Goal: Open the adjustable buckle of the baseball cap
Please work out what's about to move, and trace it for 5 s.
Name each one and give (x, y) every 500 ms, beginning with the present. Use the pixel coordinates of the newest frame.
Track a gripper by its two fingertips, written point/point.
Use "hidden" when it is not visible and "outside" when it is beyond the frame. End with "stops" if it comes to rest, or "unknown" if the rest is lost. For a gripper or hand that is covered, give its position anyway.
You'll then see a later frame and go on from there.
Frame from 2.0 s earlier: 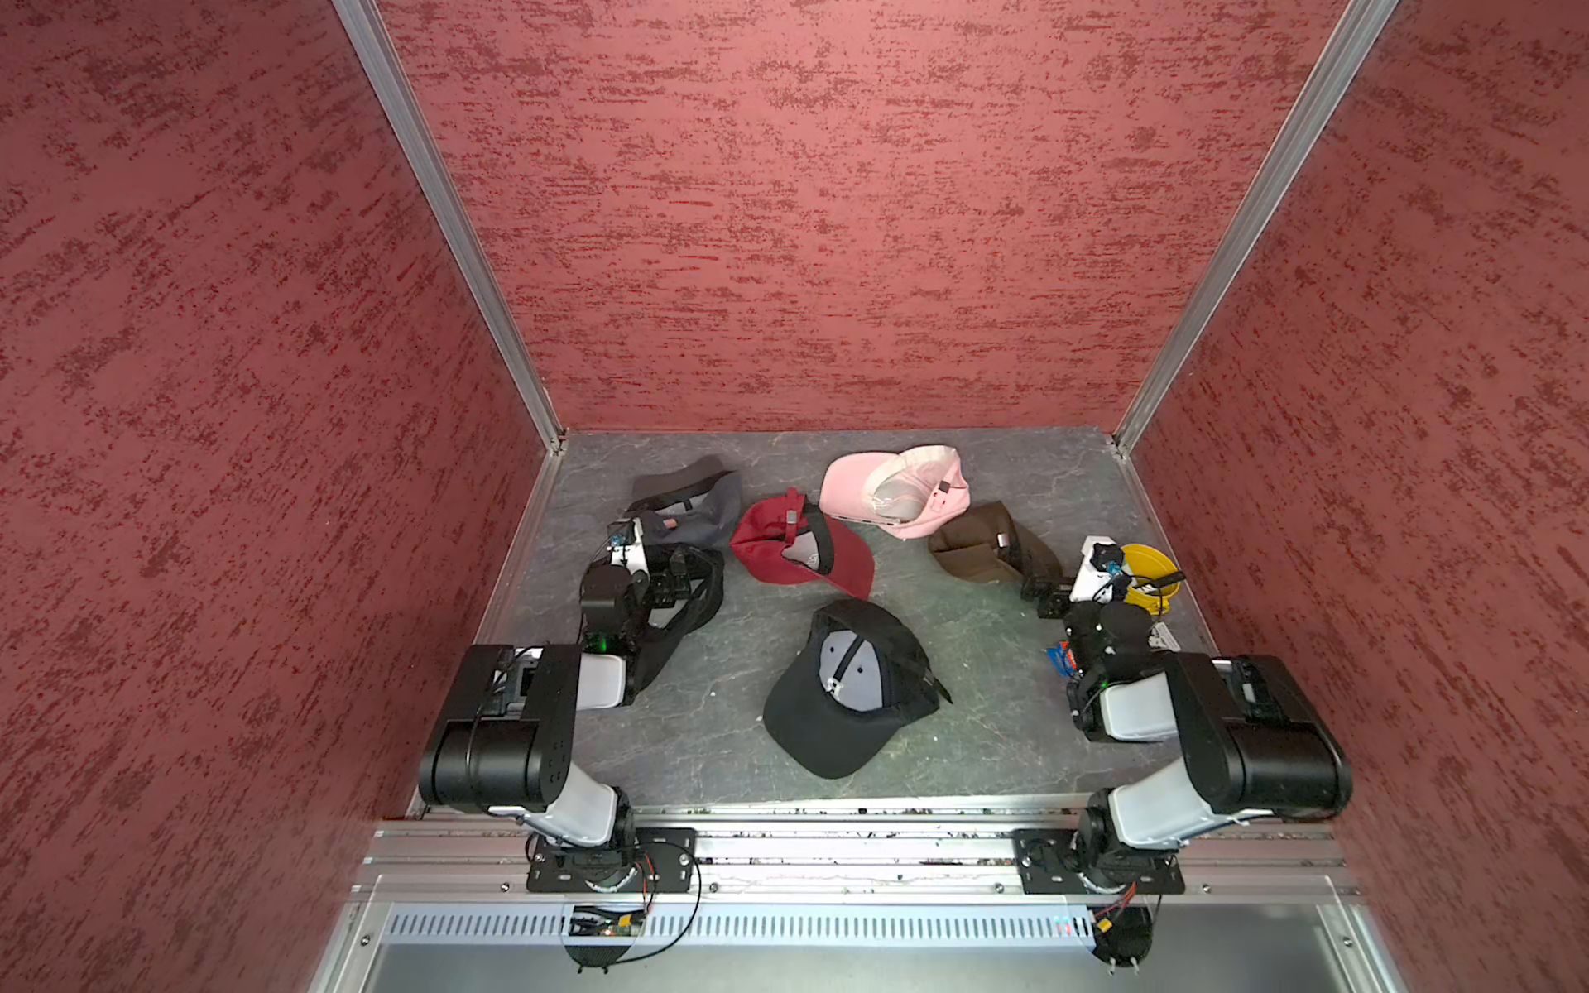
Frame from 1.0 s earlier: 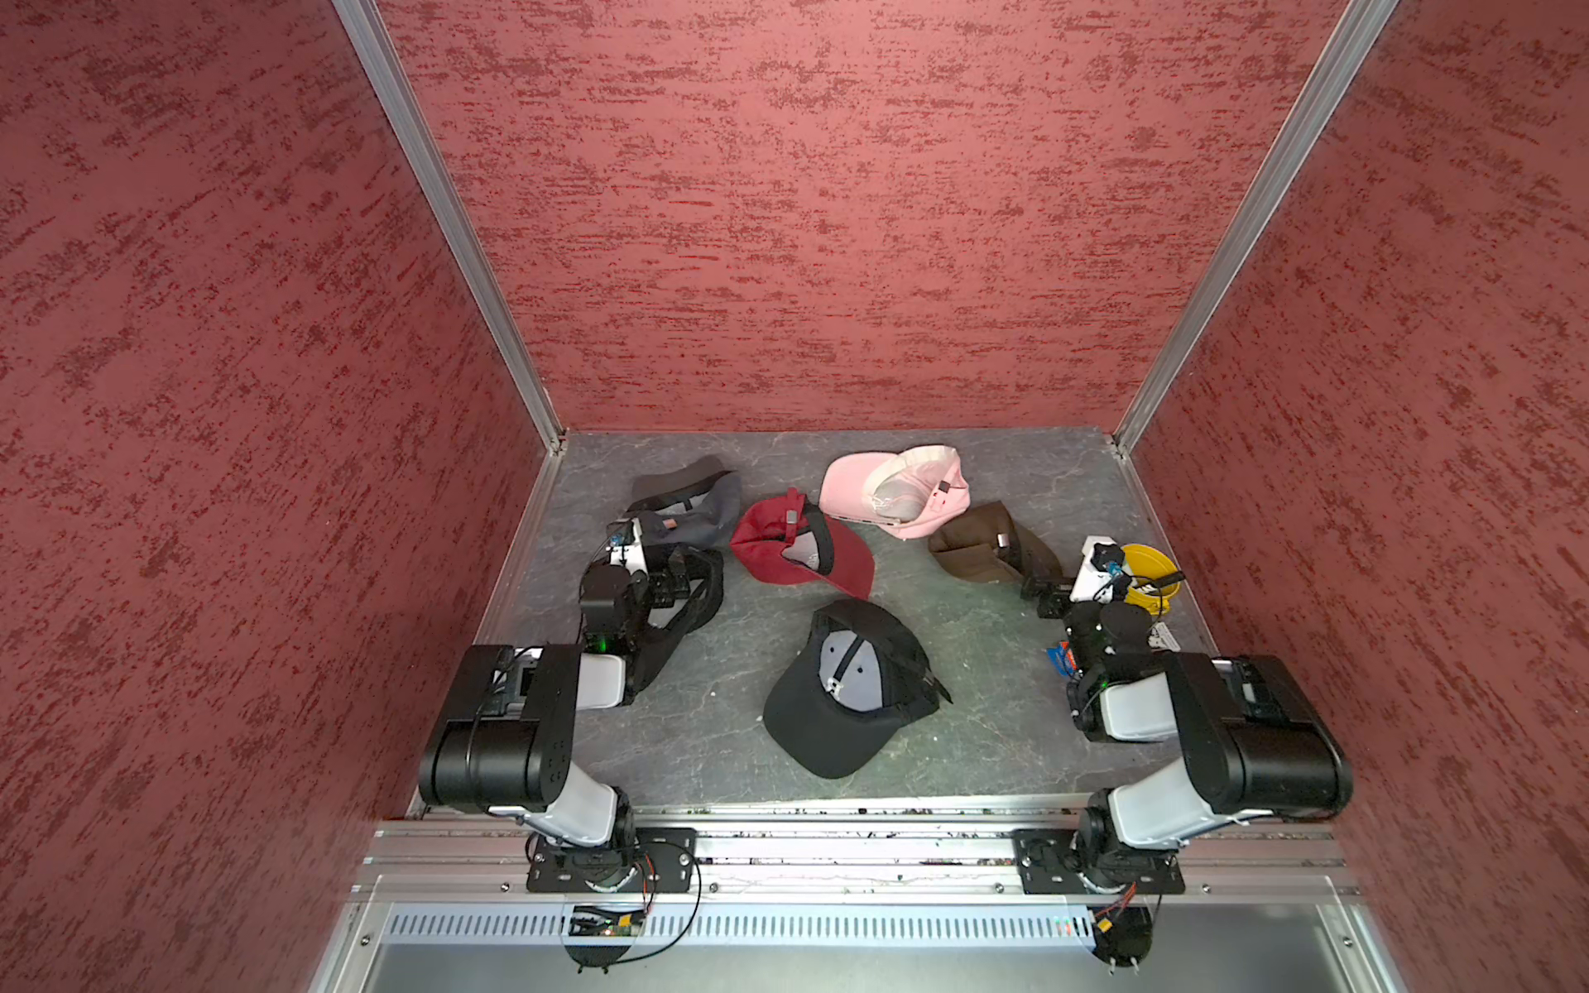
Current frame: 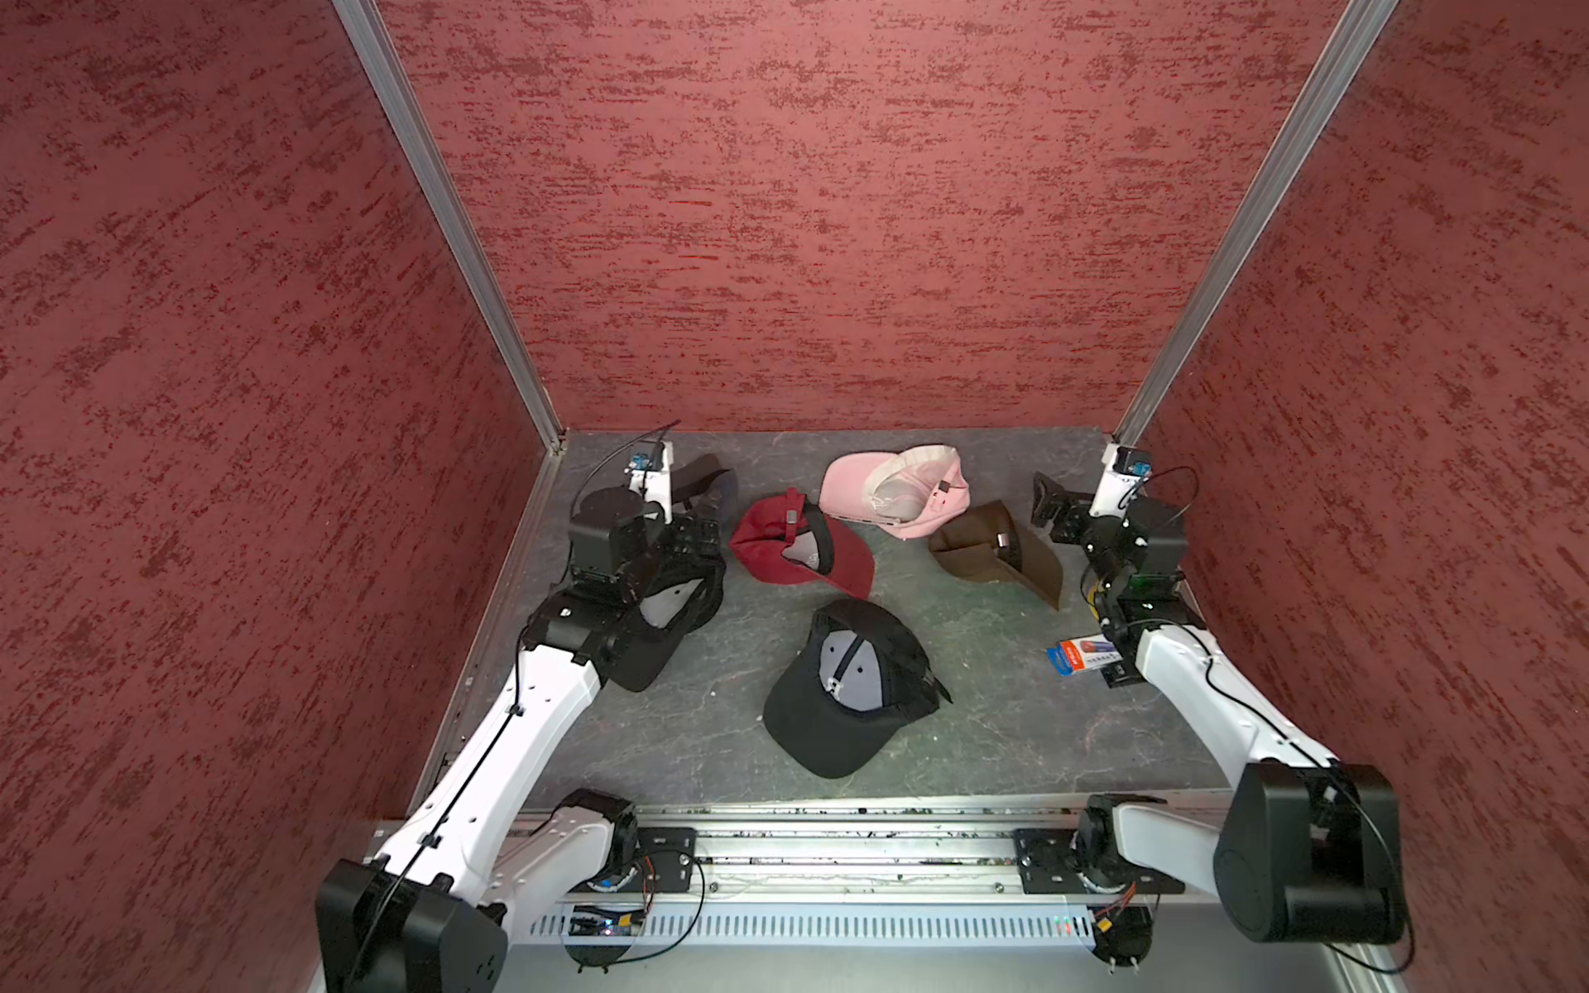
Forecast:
black baseball cap with white R: (852, 688) (852, 688) (852, 688) (852, 688) (852, 685) (857, 645) (846, 599) (838, 567) (840, 555) (840, 541) (836, 535)
robot's left gripper: (648, 485)/(716, 494) (796, 563)/(838, 614) (842, 613)/(861, 676) (860, 603)/(872, 653) (869, 603)/(870, 605) (860, 565)/(861, 566) (830, 509)/(832, 510) (826, 494)/(828, 494) (833, 486)/(835, 486) (828, 467)/(830, 467) (833, 468)/(835, 467)
robot's right gripper: (1039, 476)/(1099, 483) (991, 481)/(1047, 480) (990, 490)/(1047, 486) (1006, 509)/(1068, 505) (1019, 512)/(1057, 508) (1011, 511)/(1040, 507) (985, 524)/(1014, 514) (925, 567)/(953, 543) (888, 560)/(913, 536) (887, 540)/(898, 529) (880, 525)/(889, 516)

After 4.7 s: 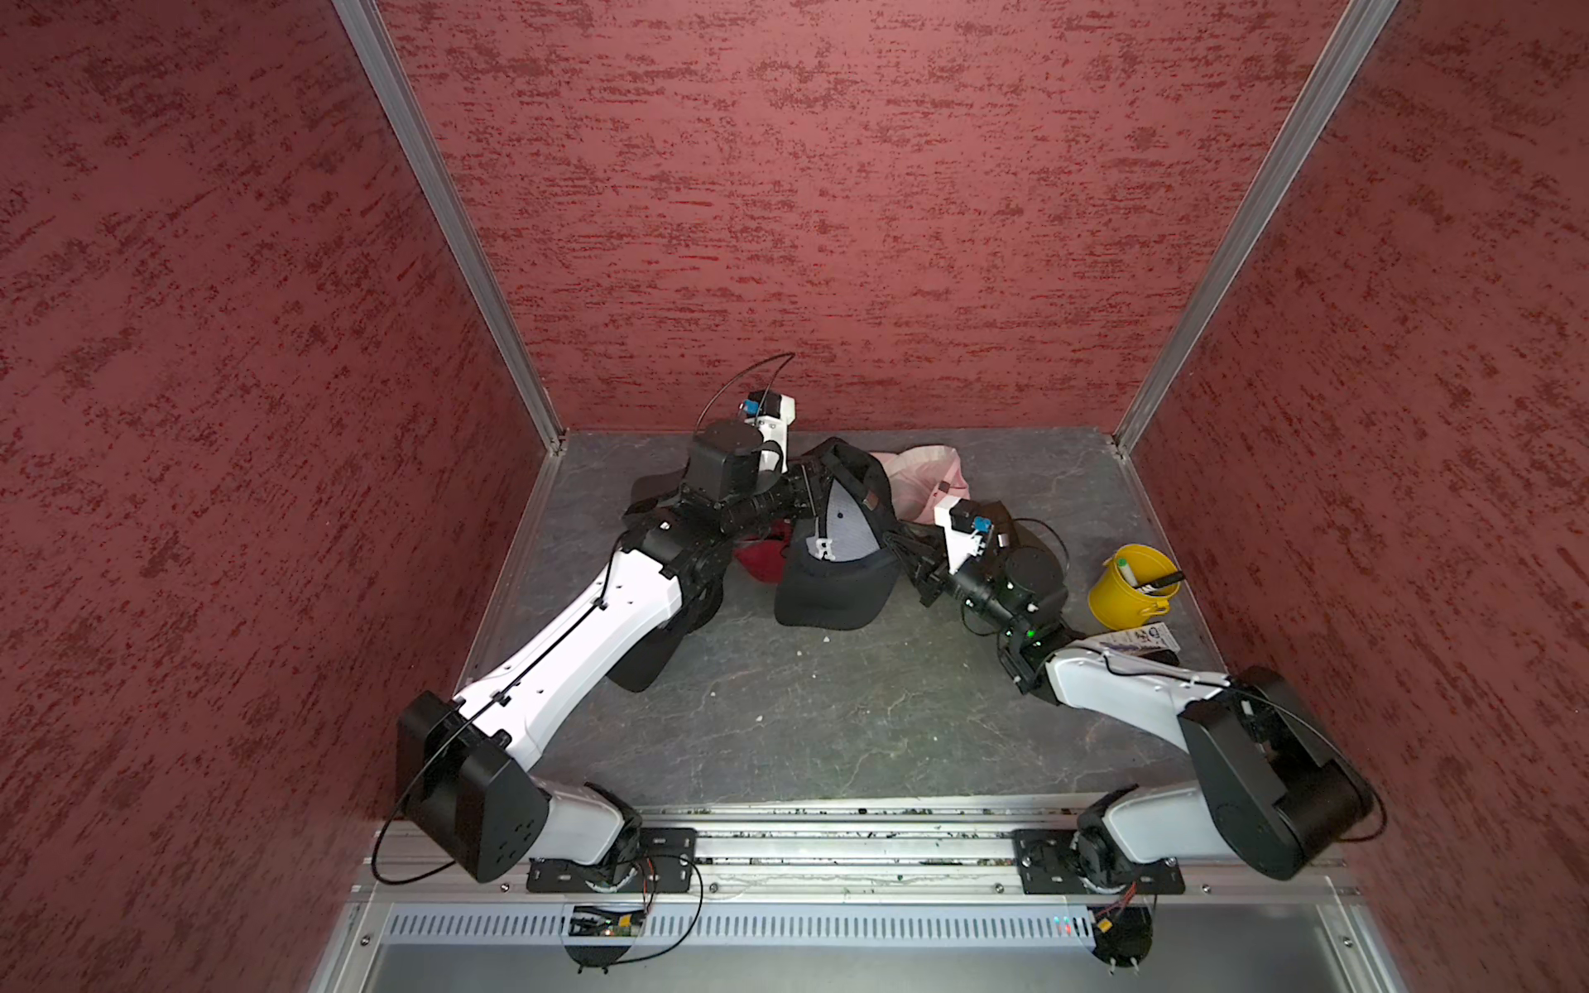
black baseball cap with white R: (839, 536) (834, 534) (854, 533) (894, 536) (913, 545) (906, 556) (895, 565) (906, 556) (906, 559) (901, 566) (893, 569)
robot's left gripper: (831, 468)/(832, 468) (835, 468)/(836, 468) (827, 475)/(835, 475) (818, 498)/(851, 502) (840, 491)/(879, 509) (899, 487)/(934, 509) (918, 478)/(946, 492) (926, 487)/(931, 489) (915, 482)/(940, 493) (923, 495)/(930, 498) (917, 495)/(918, 496)
robot's right gripper: (886, 533)/(897, 523) (882, 523)/(885, 521) (906, 502)/(908, 502) (922, 499)/(923, 498) stops

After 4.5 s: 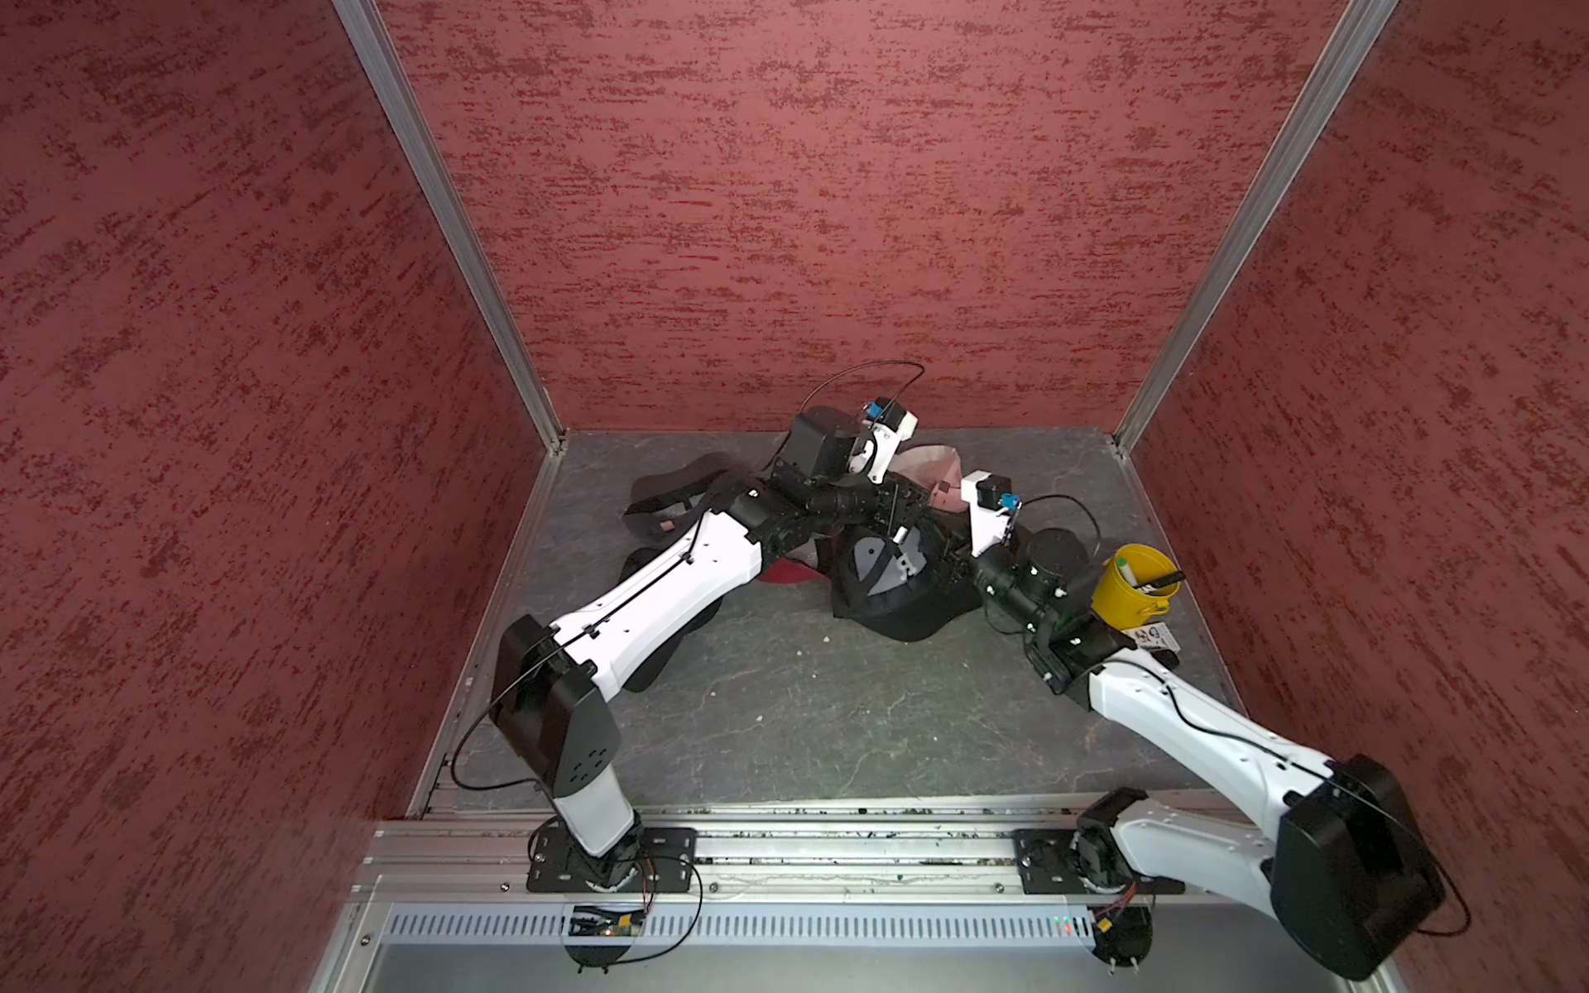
robot's left gripper: (923, 495)/(930, 498) (917, 495)/(918, 496) (912, 506)/(913, 507) (911, 502)/(912, 503) (869, 471)/(892, 484) (863, 530)/(878, 543) (865, 535)/(890, 553) (866, 519)/(894, 539) (876, 522)/(887, 529) (876, 540)/(877, 541) (897, 548)/(898, 549)
robot's right gripper: (918, 510)/(919, 510) (918, 509)/(919, 508) (911, 505)/(912, 504) (908, 511)/(909, 511) (906, 504)/(907, 504) (896, 484)/(897, 484) (893, 486)/(894, 486) (891, 489)/(892, 489) (890, 490)/(891, 489) (889, 503)/(900, 496) (892, 525)/(910, 506)

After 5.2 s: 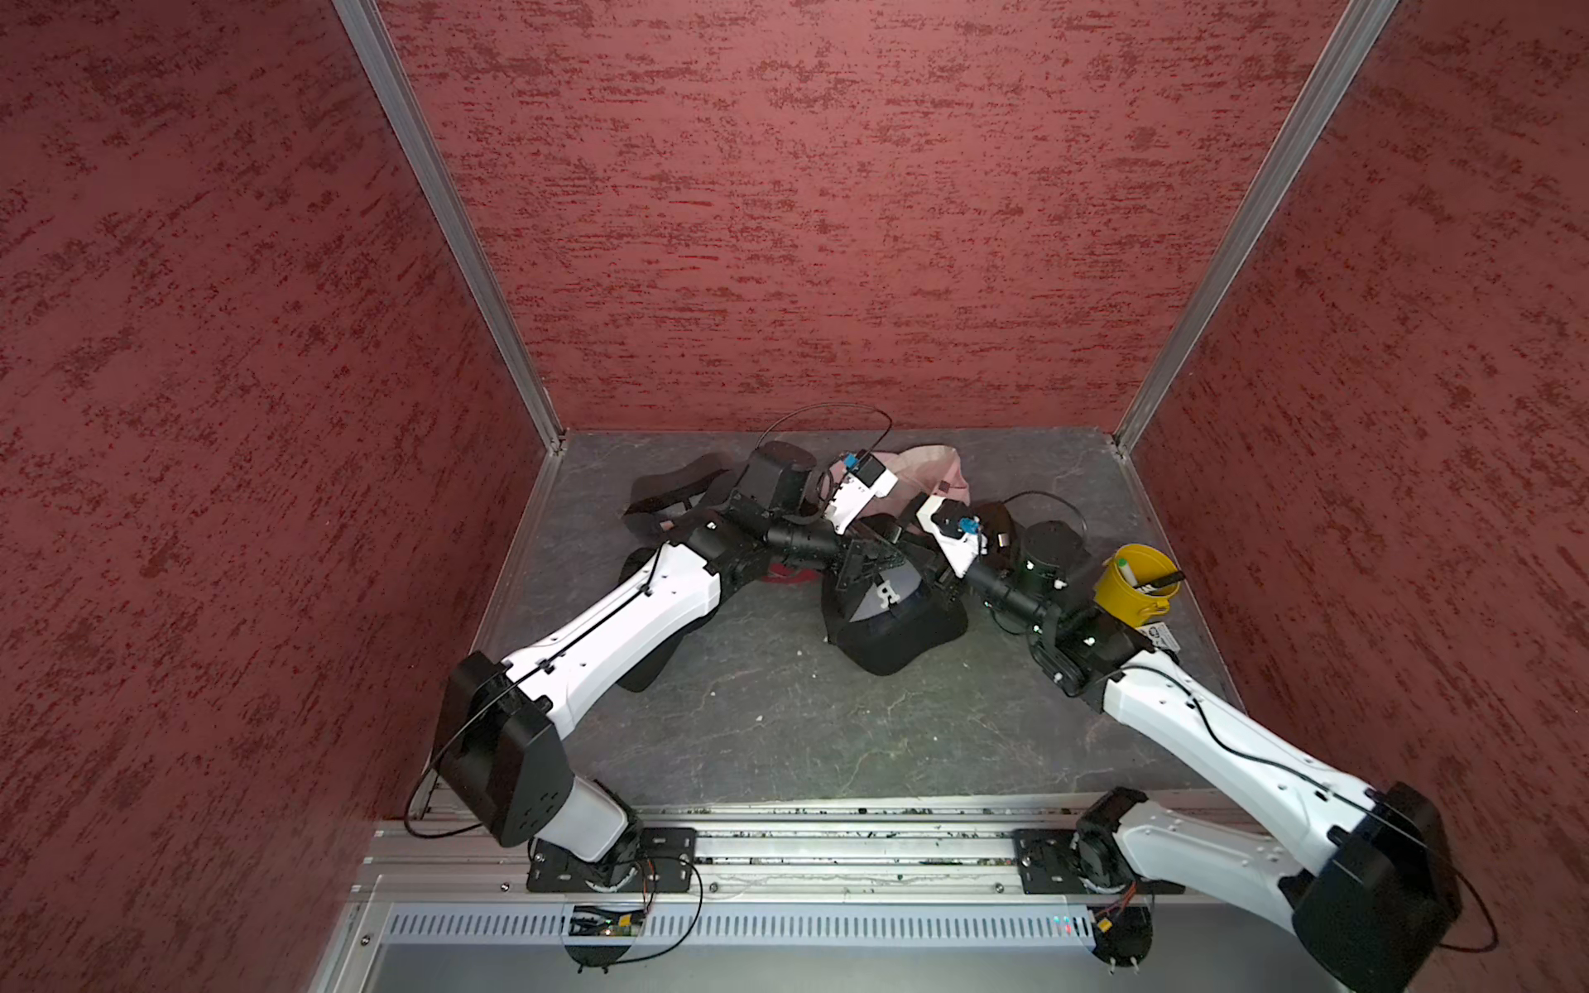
black baseball cap with white R: (891, 593) (895, 595) (901, 583) (909, 561) (914, 541) (922, 502) (935, 498) (948, 516) (943, 569) (946, 647) (947, 682)
robot's left gripper: (903, 558)/(904, 560) (912, 560)/(913, 561) (911, 559)/(913, 560) (901, 565)/(902, 566) (876, 521)/(905, 537) (905, 545)/(940, 575) (927, 536)/(962, 561) (953, 532)/(961, 537) (917, 566)/(920, 568) (913, 643)/(915, 643) (907, 675)/(909, 674)
robot's right gripper: (892, 538)/(907, 519) (906, 529)/(907, 528) (919, 513)/(921, 512) (937, 500)/(939, 499) (950, 472)/(952, 472) (964, 438)/(965, 438) (968, 442)/(970, 443) (971, 447)/(972, 448) (949, 441)/(979, 451) (975, 450)/(1019, 457) (979, 487)/(1022, 493)

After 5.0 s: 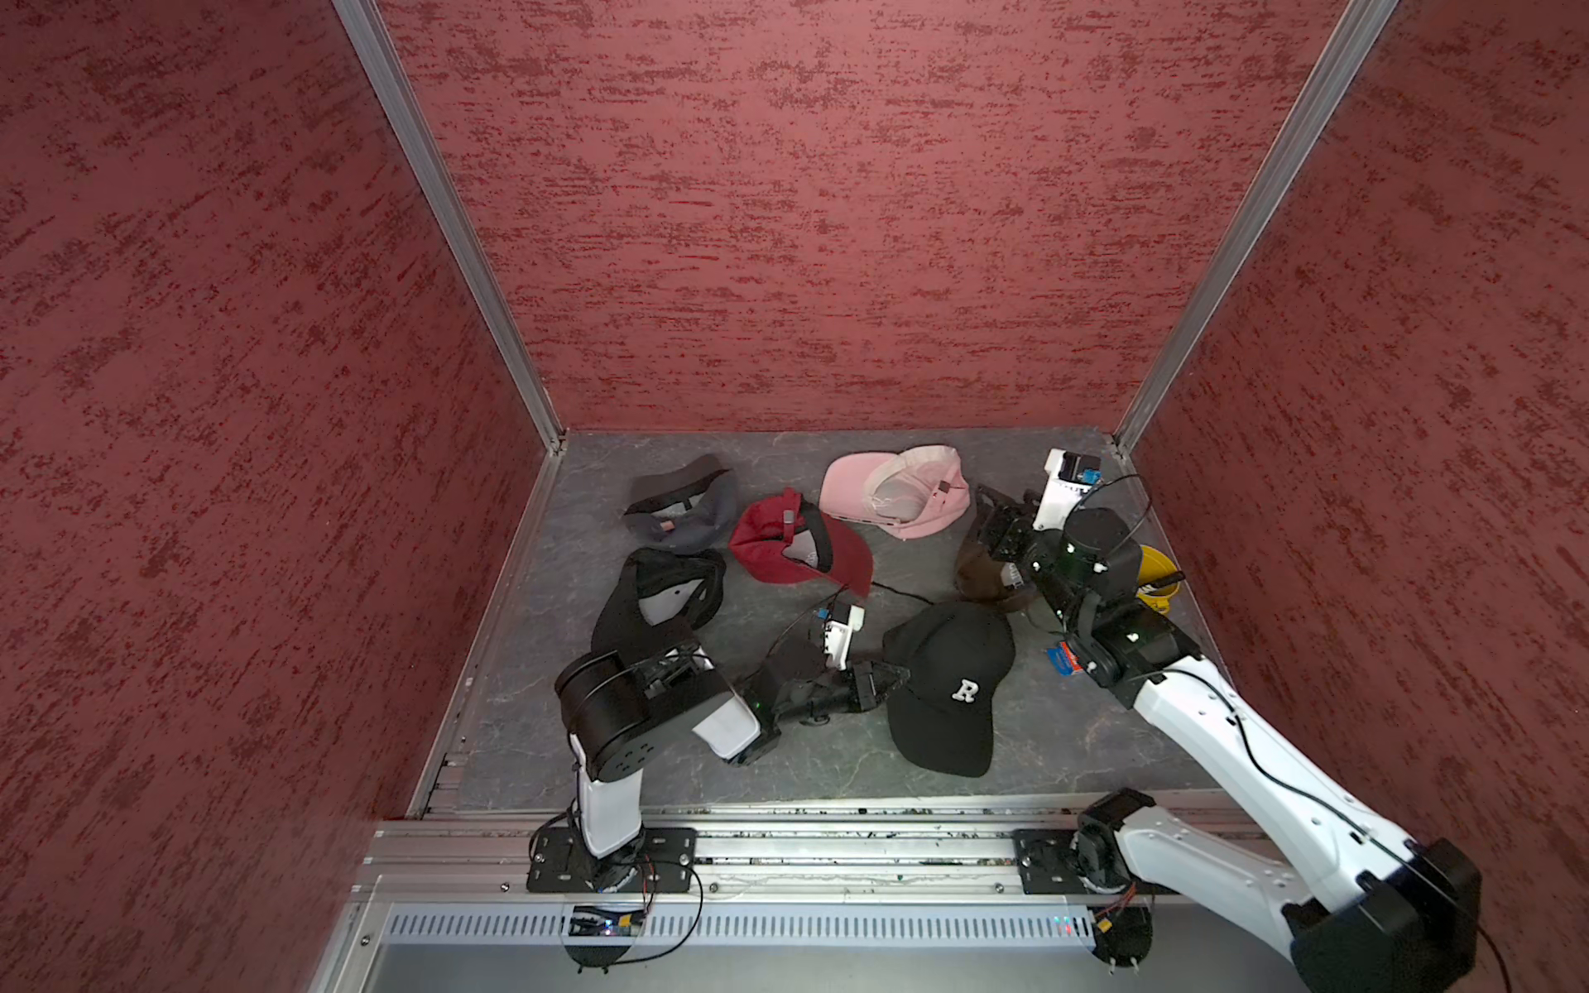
brown baseball cap: (1010, 561) (1010, 561) (1010, 556) (1010, 556) (1010, 556) (1010, 556) (1008, 545) (1006, 531) (1003, 517) (1016, 505) (1025, 503)
robot's left gripper: (905, 675)/(907, 675) (854, 683)/(882, 679) (822, 601)/(870, 607) (840, 548)/(886, 560) (838, 543)/(883, 555) (835, 547)/(879, 558) (838, 552)/(881, 563) (848, 540)/(892, 554) (925, 528)/(965, 572) (1028, 577)/(1066, 647) (1029, 545)/(1075, 608)
robot's right gripper: (980, 488)/(1023, 494) (973, 499)/(1015, 506) (981, 495)/(1023, 506) (962, 510)/(999, 517) (962, 520)/(995, 525) (976, 532)/(1009, 537) (976, 540)/(981, 541) (999, 496)/(1000, 496) (1036, 467)/(1037, 468) (1074, 448)/(1074, 449) (1087, 443)/(1087, 444)

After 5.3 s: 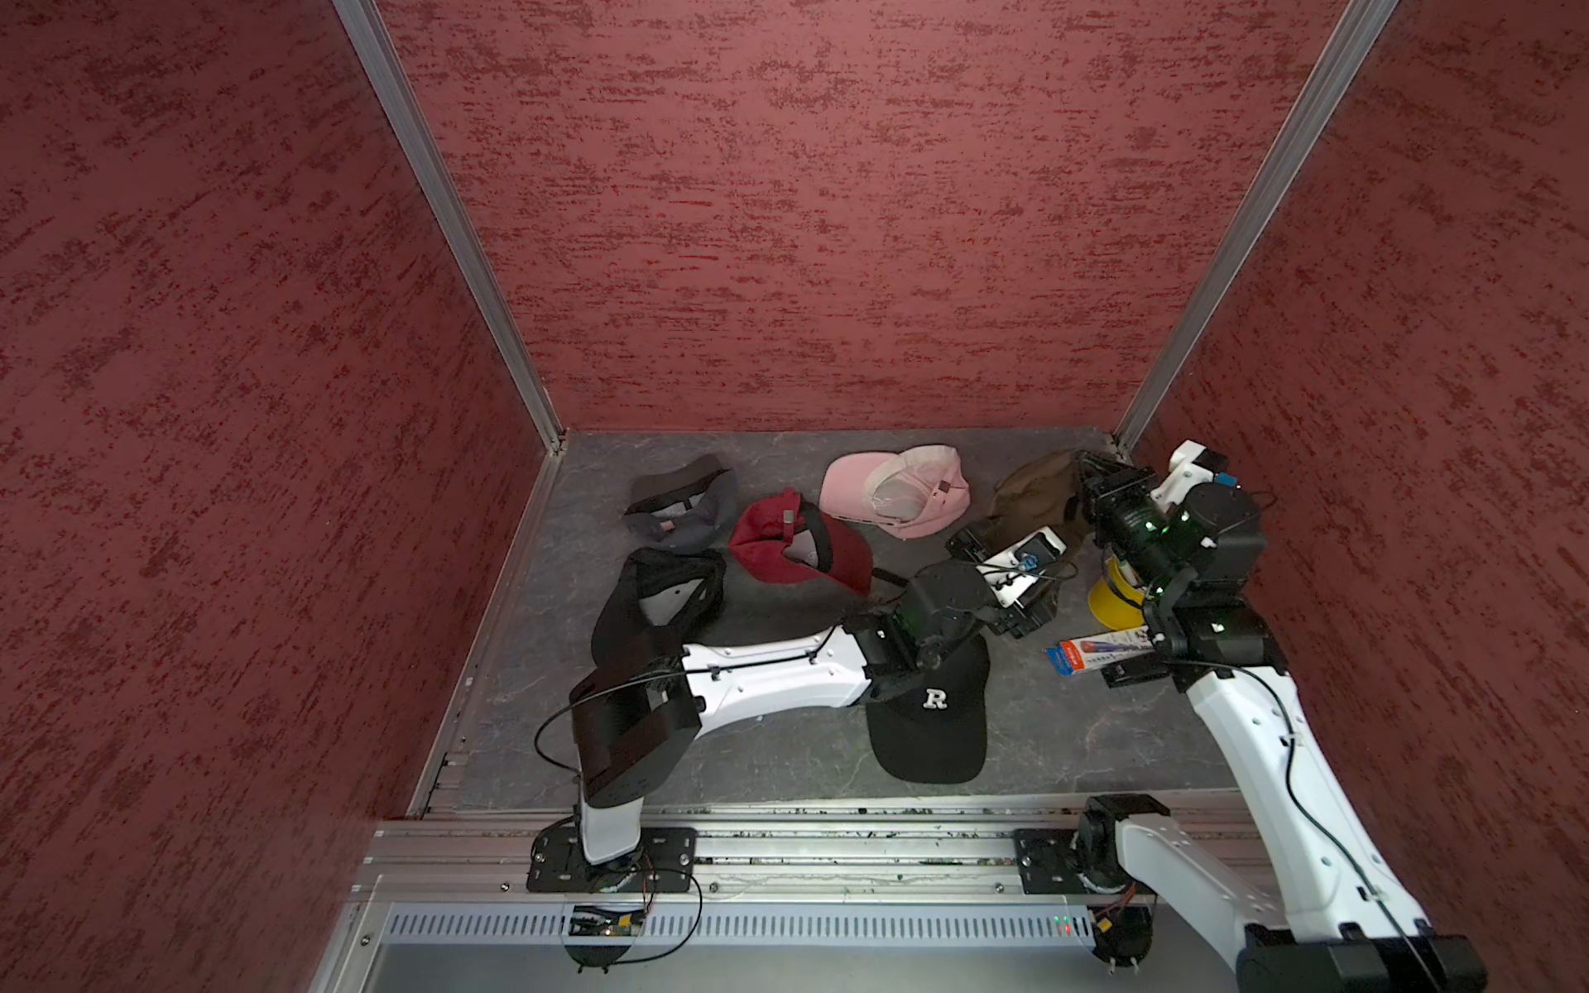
brown baseball cap: (1025, 509) (1026, 512) (1027, 515) (1022, 539) (1007, 596) (997, 604) (985, 579) (970, 571) (973, 578) (980, 576) (993, 546)
robot's left gripper: (1008, 521)/(1059, 579) (1027, 546)/(1073, 604) (1027, 534)/(1066, 577) (1025, 555)/(1026, 557) (1018, 553)/(1020, 555) (1001, 534)/(1003, 536) (978, 487)/(980, 488) (966, 482)/(968, 483) (977, 481)/(980, 482) (970, 485)/(972, 486) (914, 520)/(951, 546)
robot's right gripper: (1079, 452)/(1079, 453) (1079, 456)/(1079, 457) (1080, 464)/(1080, 466) (1074, 480)/(1074, 481) (1057, 490)/(1056, 494) (1045, 480)/(1044, 496) (1064, 499)/(1088, 496) (1033, 550)/(1066, 538) (1011, 548)/(1039, 533) (1026, 530)/(1028, 529) (1040, 503)/(1041, 503)

